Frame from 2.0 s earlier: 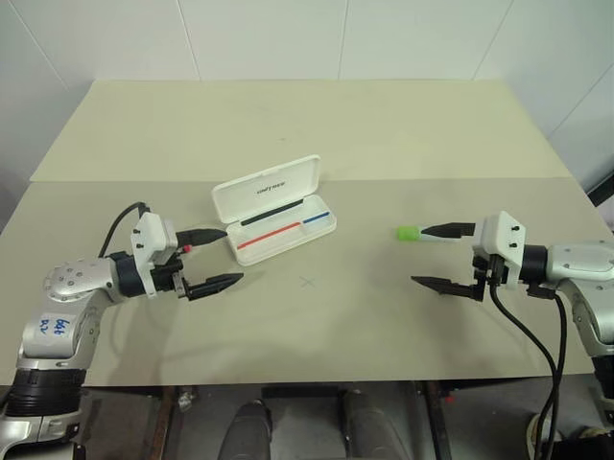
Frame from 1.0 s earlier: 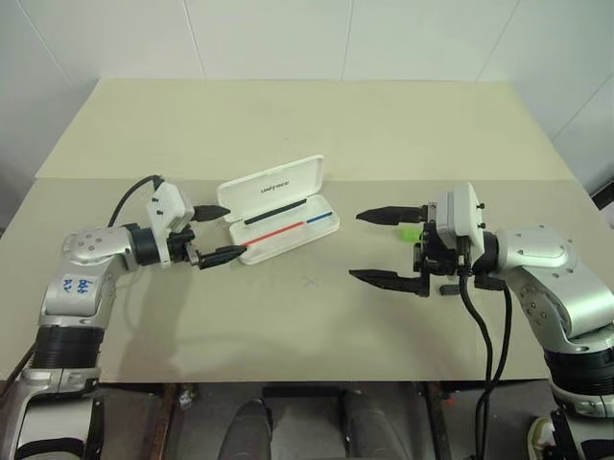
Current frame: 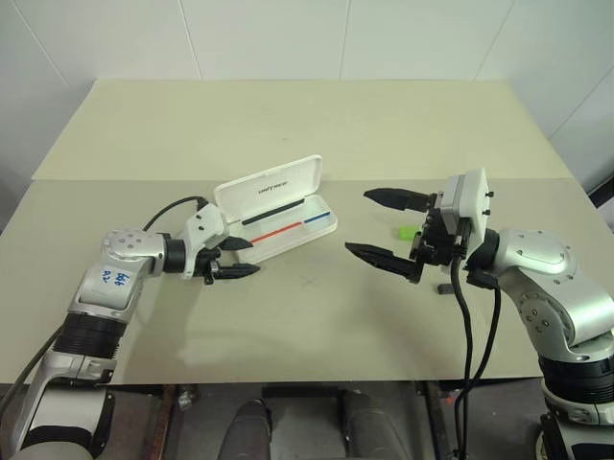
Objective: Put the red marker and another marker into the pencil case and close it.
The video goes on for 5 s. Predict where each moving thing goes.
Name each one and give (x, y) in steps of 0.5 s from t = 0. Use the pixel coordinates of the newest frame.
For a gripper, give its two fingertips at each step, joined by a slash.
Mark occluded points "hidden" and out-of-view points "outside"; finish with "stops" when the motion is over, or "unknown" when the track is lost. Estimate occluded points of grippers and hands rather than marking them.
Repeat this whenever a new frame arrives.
white pencil case: (275, 211) (274, 208) (273, 208) (297, 238) (308, 253) (308, 256) (308, 258) stops
left gripper: (253, 245)/(260, 268) (256, 248)/(262, 262) (259, 251)/(263, 259) (267, 278)/(270, 287) (271, 291)/(272, 299) (271, 292)/(272, 300) (281, 288)/(278, 312) (269, 286)/(255, 334) (224, 264)/(217, 316) (146, 246)/(150, 288) (132, 227)/(138, 269)
right gripper: (364, 194)/(344, 244) (362, 190)/(342, 241) (361, 187)/(341, 239) (377, 199)/(357, 249) (400, 236)/(384, 285) (409, 246)/(396, 296) (402, 243)/(390, 295) (395, 245)/(385, 297) (382, 214)/(371, 273) (370, 203)/(359, 263) (363, 196)/(351, 258)

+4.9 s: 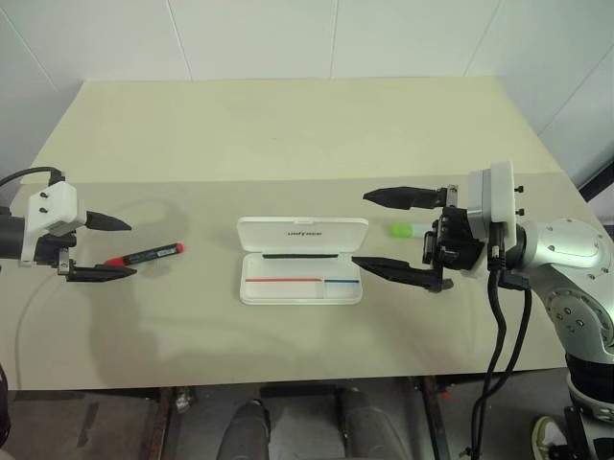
red and black marker: (145, 256) (145, 256) (145, 256) (145, 256) (162, 251) (158, 276) (204, 279) (263, 281) (281, 273) (288, 269) (295, 265)
left gripper: (131, 228)/(137, 271) (136, 221)/(143, 261) (144, 228)/(150, 266) (150, 241)/(152, 264) (166, 244)/(168, 257) (163, 272)/(164, 282) (208, 274)/(207, 286) (267, 276)/(263, 288) (284, 267)/(279, 282) (292, 262)/(285, 287) (300, 256)/(291, 292)
right gripper: (363, 196)/(351, 259) (366, 193)/(351, 254) (367, 190)/(350, 250) (368, 184)/(349, 245) (369, 182)/(349, 242) (368, 184)/(349, 243) (369, 188)/(350, 246) (377, 205)/(358, 263) (398, 237)/(383, 293) (394, 235)/(378, 291) (391, 233)/(374, 289)

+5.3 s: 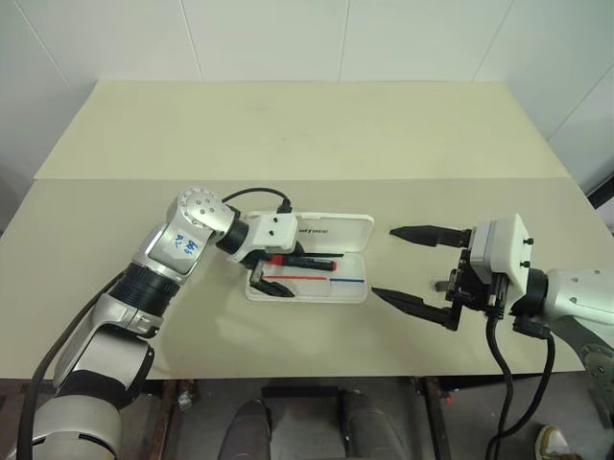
red and black marker: (299, 263) (299, 266) (298, 271) (297, 271) (295, 271) (291, 271) stops
translucent marker with green cap: hidden hidden (427, 231) (426, 231) (423, 231) (420, 229) (416, 227) (414, 226) (411, 229) (430, 214) (413, 232)
small black eraser: (446, 286) (446, 286) (446, 286) (445, 285) (442, 284) (439, 282) (436, 280) stops
left gripper: (305, 253)/(295, 295) (308, 259)/(297, 301) (308, 259)/(295, 305) (317, 226)/(308, 278) (320, 198)/(321, 249) (320, 193)/(325, 242) (317, 196)/(324, 245) (312, 200)/(319, 250) (311, 203)/(318, 252) (308, 210)/(311, 259) (295, 214)/(291, 266)
right gripper: (390, 232)/(371, 288) (386, 233)/(368, 288) (394, 231)/(378, 283) (428, 211)/(420, 261) (433, 205)/(429, 247) (427, 206)/(423, 244) (420, 210)/(416, 242) (415, 217)/(413, 242) (413, 222)/(412, 237) (435, 207)/(433, 223) (420, 225)/(419, 244)

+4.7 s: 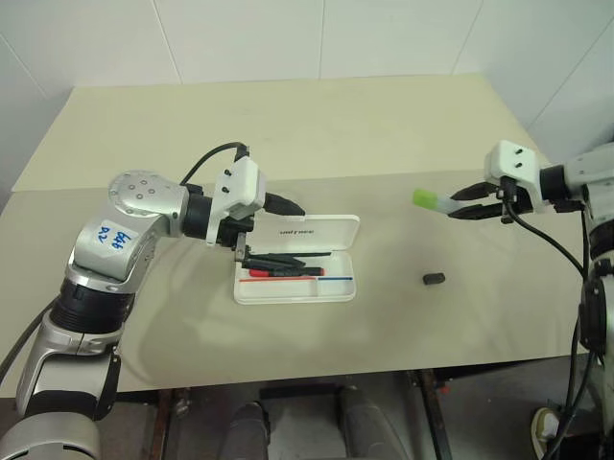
translucent marker with green cap: (443, 204) (394, 250) (335, 258) (290, 277) (277, 280) (274, 283) (275, 287) (280, 287) stops
left gripper: (306, 214)/(306, 264) (288, 215)/(281, 268) (257, 226)/(252, 278) (218, 252)/(213, 300) (208, 258)/(202, 306) (208, 258)/(202, 306) (210, 253)/(204, 301) (225, 247)/(220, 295) (251, 241)/(247, 292) (268, 247)/(263, 298) (269, 247)/(265, 297)
right gripper: (450, 197)/(448, 215) (400, 243)/(400, 264) (343, 254)/(341, 276) (299, 269)/(297, 291) (285, 271)/(283, 292) (283, 273)/(280, 293) (275, 252)/(272, 292) (328, 264)/(330, 312) (422, 263)/(425, 309) (429, 253)/(431, 295) (431, 265)/(433, 287)

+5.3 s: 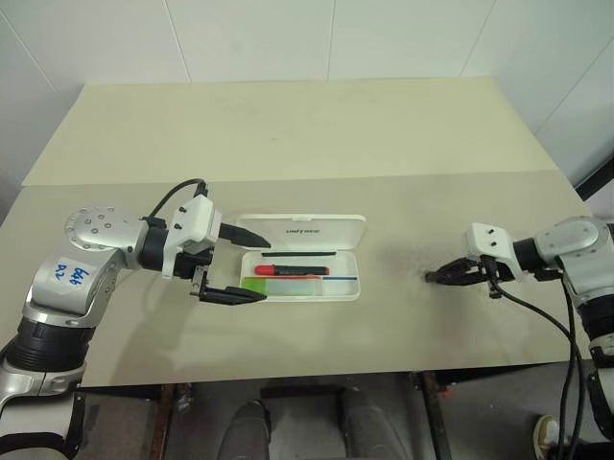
small black eraser: (436, 277) (420, 271) (369, 279) (351, 284) (342, 288) (337, 289) (337, 289) (337, 289) (338, 290) stops
left gripper: (271, 246)/(267, 297) (270, 245)/(266, 296) (267, 246)/(263, 296) (266, 246)/(264, 296) (266, 245)/(265, 295) (266, 244)/(267, 294) (255, 237)/(257, 288) (224, 222)/(230, 269) (216, 208)/(222, 242) (228, 197)/(231, 212) (242, 201)/(243, 205)
right gripper: (433, 272)/(435, 282) (418, 267)/(419, 277) (368, 275)/(368, 286) (349, 277)/(350, 295) (340, 276)/(341, 301) (337, 272)/(341, 309) (370, 255)/(372, 304) (388, 229)/(383, 284) (383, 222)/(375, 279) (379, 229)/(370, 285) (377, 232)/(368, 288)

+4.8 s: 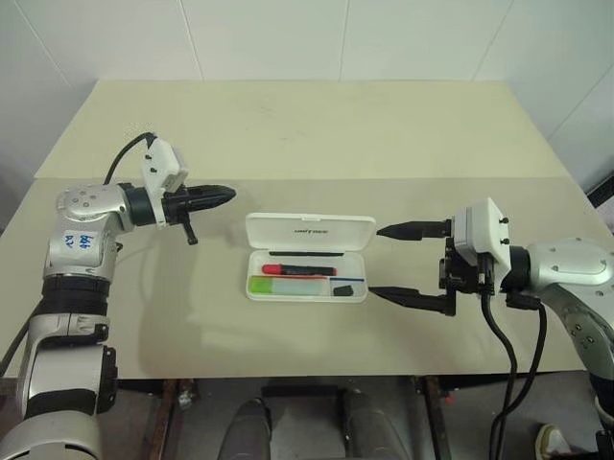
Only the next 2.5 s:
white pencil case: (308, 258) (308, 264) (308, 271) stops
left gripper: (235, 191)/(236, 195) (253, 220)/(253, 224) (271, 252)/(270, 256) (280, 266)/(279, 275) (274, 256)/(271, 279) (267, 246)/(263, 282)
right gripper: (376, 233)/(367, 288) (378, 230)/(369, 286) (379, 226)/(369, 282) (379, 222)/(368, 279) (375, 220)/(363, 277) (370, 218)/(359, 275)

